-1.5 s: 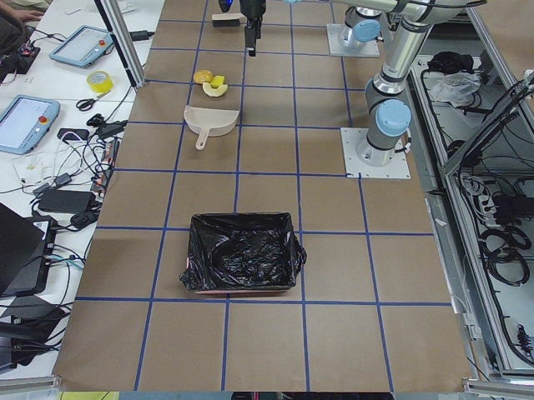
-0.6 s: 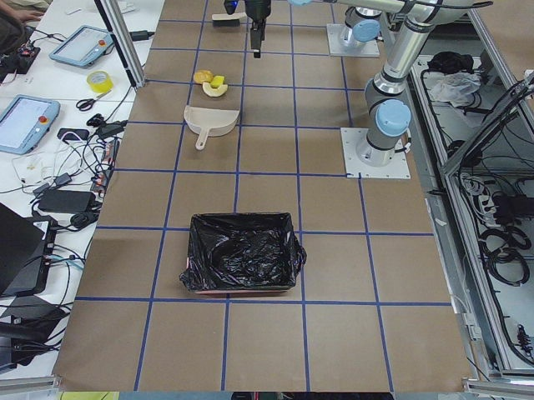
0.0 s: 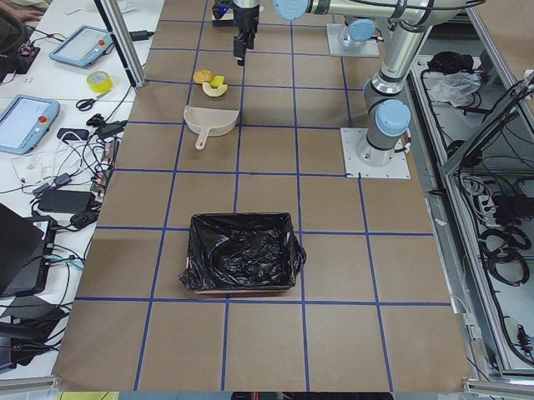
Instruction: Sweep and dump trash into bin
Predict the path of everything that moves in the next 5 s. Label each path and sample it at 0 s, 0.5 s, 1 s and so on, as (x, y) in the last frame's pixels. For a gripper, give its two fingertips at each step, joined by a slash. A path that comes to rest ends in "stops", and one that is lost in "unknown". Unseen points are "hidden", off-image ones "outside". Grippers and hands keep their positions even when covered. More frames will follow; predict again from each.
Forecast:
beige hand brush with black bristles: (232, 18) hidden hidden (232, 18) (232, 18) (232, 18) (230, 22) (226, 30) (224, 43) (222, 56) hidden
robot's left gripper: (241, 66)/(250, 51) (224, 89)/(241, 77) (209, 100)/(232, 97) (199, 116)/(222, 117) (199, 132)/(221, 132) (198, 139)/(220, 138) (191, 139)/(213, 139) (193, 141)/(214, 141) (199, 143)/(210, 143) stops
robot's right gripper: outside outside (253, 12)/(248, 2) (255, 19)/(249, 10) (255, 19)/(251, 12) (254, 17)/(253, 14) (251, 18)/(251, 15) (247, 31)/(247, 27) (249, 46)/(250, 42) (245, 57)/(245, 52) (242, 62)/(242, 57)

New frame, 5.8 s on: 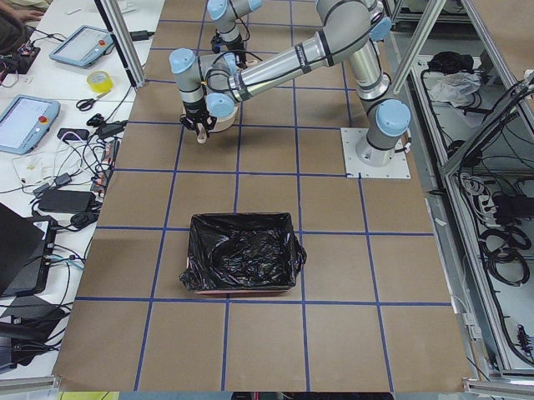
beige hand brush with black bristles: hidden hidden hidden hidden hidden hidden (225, 104) (226, 105) hidden hidden (219, 22)
robot's right gripper: (246, 71)/(246, 67) (246, 77)/(246, 73) (247, 84)/(247, 80) (245, 90)/(246, 85) (245, 98)/(245, 94) (243, 104)/(243, 101) (245, 111)/(246, 107) (247, 105)/(248, 101) (250, 85)/(250, 81) (246, 54)/(246, 50) (244, 24)/(244, 21)

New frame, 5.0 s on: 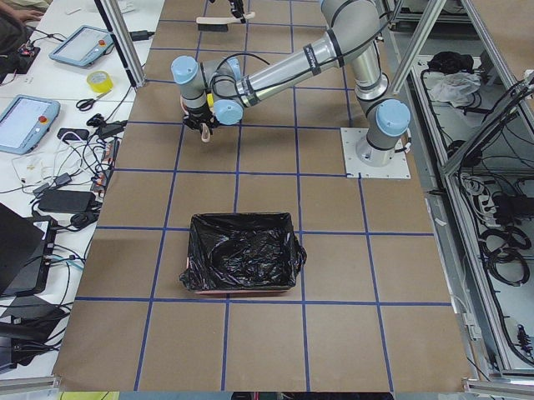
beige dustpan: (209, 112) (212, 113) (227, 139) (243, 167) (249, 196) (249, 223) (248, 239) (244, 246) (239, 254) stops
beige hand brush with black bristles: (219, 22) (221, 12) (224, 13) (227, 16) (229, 17) stops
orange-brown toy potato: hidden hidden hidden hidden hidden (238, 207) (236, 222) (234, 224) (232, 227) (233, 227) (237, 227)
yellow and green sponge: (209, 100) (215, 102) (232, 127) (249, 155) (255, 185) (255, 213) (253, 231) (247, 238) (242, 246) (244, 247) (251, 245)
pale yellow crescent-shaped food piece: hidden hidden hidden (255, 177) (252, 198) (248, 227) (243, 246) (237, 253) (230, 259) (233, 260) (240, 257)
robot's left gripper: (203, 134)/(211, 133) (207, 138)/(215, 138) (217, 160)/(226, 160) (229, 195)/(240, 197) (228, 228)/(238, 231) (215, 252)/(225, 257) (205, 268)/(215, 274) (195, 273)/(203, 280) (188, 270)/(196, 278) (183, 272)/(191, 281) (187, 266)/(195, 275)
robot's right gripper: (244, 24)/(244, 20) (244, 12)/(244, 9) (245, 14)/(245, 11) (247, 17)/(247, 14) (250, 17)/(250, 14) (252, 17)/(252, 14) (252, 18)/(252, 14) (251, 18)/(251, 14) (251, 18)/(251, 13) (244, 7)/outside outside

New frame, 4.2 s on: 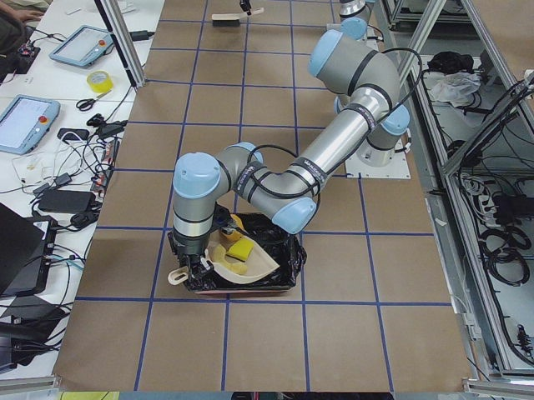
beige dustpan: (238, 257) (239, 256) (240, 256) (241, 256) (240, 255) (239, 255) (242, 248) (242, 224) (230, 186) (220, 160) (210, 139)
orange-brown toy potato: (231, 227) (235, 227) (238, 227) (243, 228) (250, 230) (258, 231) (262, 232) stops
yellow and green sponge: (240, 248) (247, 246) (253, 244) (258, 243) (261, 248) (264, 252) stops
pale yellow crescent-shaped food piece: (228, 262) (235, 259) (243, 256) (251, 254) (260, 253) (270, 252) (275, 252) stops
robot's left gripper: (185, 271)/(192, 279) (184, 271)/(191, 280) (190, 263)/(197, 271) (196, 255)/(203, 264) (197, 248)/(203, 257) (195, 246)/(201, 255) (197, 240)/(202, 250) (199, 228)/(205, 237) (188, 200)/(196, 207) (180, 165)/(189, 170) (184, 144)/(192, 147)
robot's right gripper: (249, 17)/(249, 11) outside outside outside outside outside outside stops

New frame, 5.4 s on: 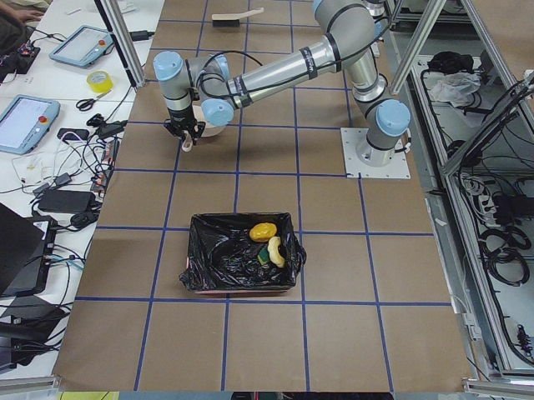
robot's left gripper: (186, 143)/(194, 144) (185, 140)/(194, 140) (187, 142)/(195, 143) (192, 144)/(199, 145) (191, 146)/(201, 146) (190, 135)/(204, 133) (202, 102)/(217, 98) (223, 73)/(237, 66) (240, 62)/(250, 51) (247, 63)/(256, 47) (246, 62)/(252, 46)

